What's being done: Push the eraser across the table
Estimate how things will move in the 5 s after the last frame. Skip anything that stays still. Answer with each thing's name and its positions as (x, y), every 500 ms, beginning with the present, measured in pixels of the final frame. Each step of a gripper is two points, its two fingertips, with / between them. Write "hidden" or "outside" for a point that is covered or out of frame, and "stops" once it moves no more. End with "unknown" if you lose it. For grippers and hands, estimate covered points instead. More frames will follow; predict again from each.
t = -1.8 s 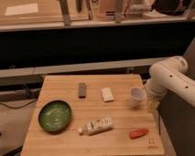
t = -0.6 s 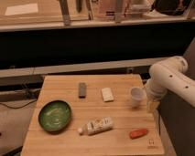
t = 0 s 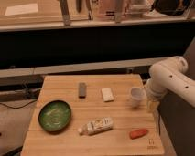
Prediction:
robot's right gripper: (149, 113)/(143, 91) (137, 108)/(131, 87) (137, 107)/(130, 86) (132, 104)/(125, 84) (127, 100)/(119, 81) (120, 97)/(111, 78) (120, 97)/(111, 78) (120, 97)/(111, 78) (120, 97)/(112, 78) (114, 94)/(105, 76) (113, 92)/(104, 75)

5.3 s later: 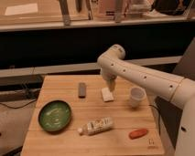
robot's right gripper: (110, 92)/(100, 75) (108, 91)/(98, 75) (107, 90)/(96, 74) (105, 90)/(94, 74) (104, 89)/(94, 74) (104, 89)/(94, 74) (104, 89)/(94, 74) (104, 89)/(94, 74) (103, 89)/(93, 75) (101, 89)/(92, 75) (97, 86)/(93, 80)

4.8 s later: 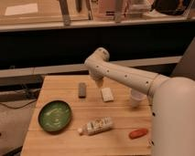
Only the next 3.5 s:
gray eraser: (82, 90) (82, 90) (82, 90) (82, 90) (82, 90) (81, 91) (78, 92) (75, 93)
robot's right gripper: (99, 87)/(92, 78) (94, 84)/(93, 82) (93, 85)/(92, 84) (92, 87)/(91, 85) (91, 88)/(90, 87) (89, 89)/(88, 88) (85, 92)/(84, 91) (80, 94)/(79, 93)

